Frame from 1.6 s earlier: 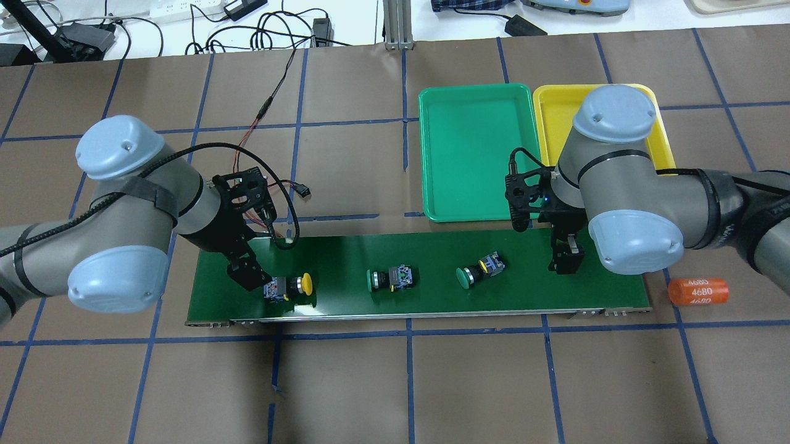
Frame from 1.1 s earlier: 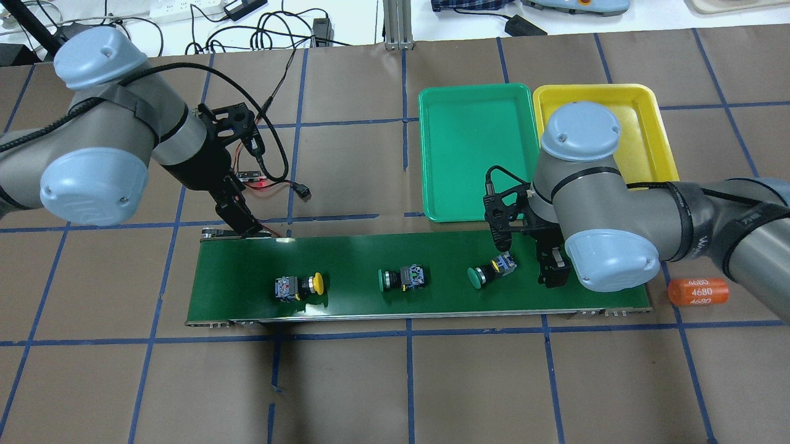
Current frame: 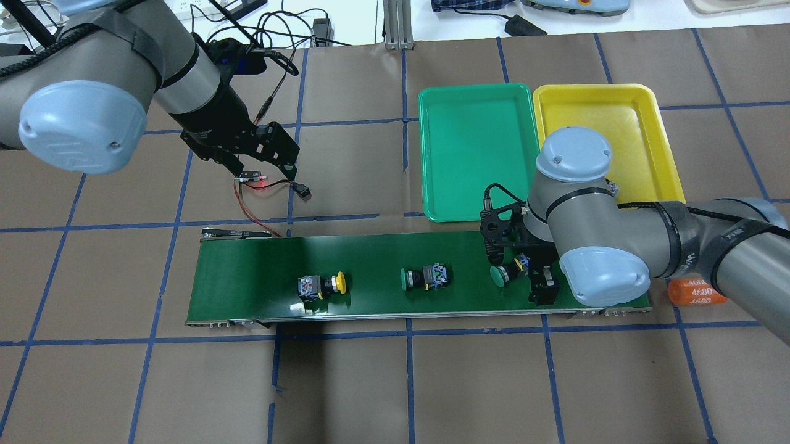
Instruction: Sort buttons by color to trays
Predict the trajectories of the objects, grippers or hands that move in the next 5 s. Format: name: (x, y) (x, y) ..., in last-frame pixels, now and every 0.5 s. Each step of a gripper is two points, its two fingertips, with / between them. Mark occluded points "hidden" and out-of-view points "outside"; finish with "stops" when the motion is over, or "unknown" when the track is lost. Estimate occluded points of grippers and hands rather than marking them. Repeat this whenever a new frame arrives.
yellow push button: (321, 286) (332, 286) (342, 285) (353, 285) (361, 285) (372, 284) (384, 284) (396, 284) (406, 284) (414, 282) (428, 282)
green push button: (515, 269) (520, 248) (526, 227) (514, 170) (512, 185) (513, 179) stops
green push button: (425, 277) (435, 277) (445, 276) (456, 276) (464, 276) (475, 275) (488, 275) (500, 275) (510, 274) (518, 274) (530, 272)
robot's left gripper: (242, 172)/(291, 175) (238, 188)/(295, 180) (225, 186)/(285, 180) (213, 188)/(275, 183) (213, 188)/(275, 184) (213, 189)/(274, 185) stops
robot's right gripper: (534, 297)/(525, 254) (533, 293)/(526, 257) (533, 247)/(529, 231) (517, 178)/(515, 164) (530, 187)/(526, 150) (545, 253)/(539, 211) (548, 295)/(542, 251) stops

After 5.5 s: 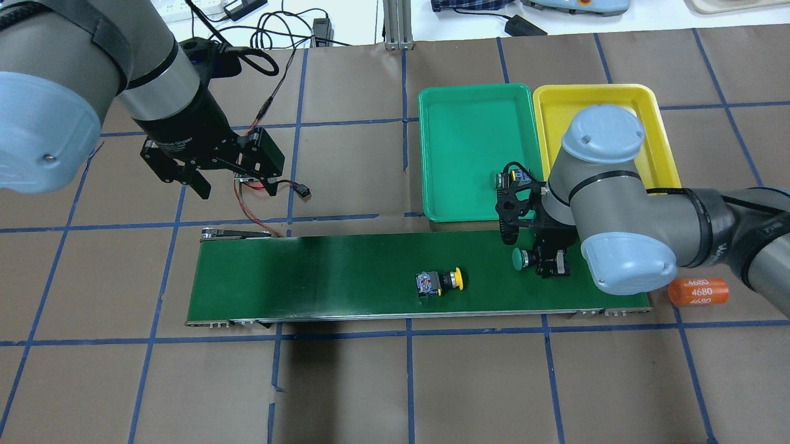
yellow push button: (439, 281) (450, 281) (461, 281) (471, 281) (482, 280) (492, 280) (497, 280) (512, 280) (522, 280) (533, 280) (543, 278)
green push button: (537, 258) (521, 174) (508, 139) stops
robot's right gripper: (541, 272)/(539, 250) (525, 184)/(524, 164) (513, 135)/(513, 117) (522, 147)/(521, 111) (549, 217)/(543, 178) (555, 272)/(548, 228) (551, 281)/(544, 237) (549, 295)/(541, 250) (548, 301)/(540, 257) stops

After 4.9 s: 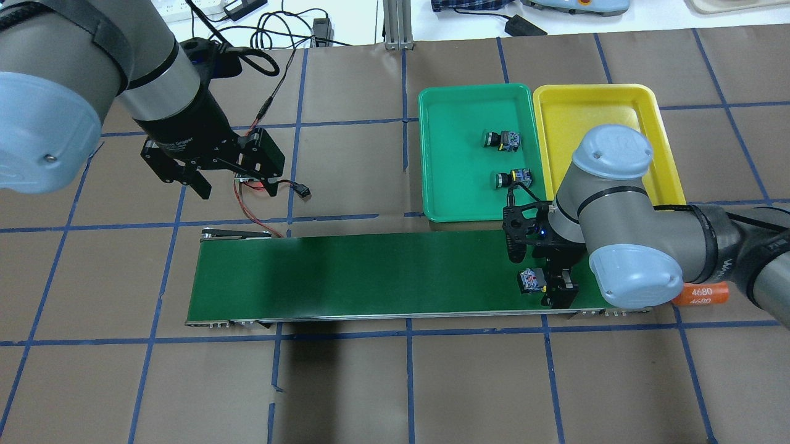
yellow push button: (542, 279) (549, 256) (562, 191) (574, 153) (581, 150) stops
robot's right gripper: (546, 301)/(539, 257) (546, 277)/(542, 258) (563, 186)/(560, 167) (596, 137)/(592, 121) (595, 147)/(594, 114) (564, 151)/(581, 114) (523, 158)/(568, 124) (556, 132)/(614, 115) (577, 129)/(641, 114) (578, 112)/(643, 103) (575, 121)/(643, 116)

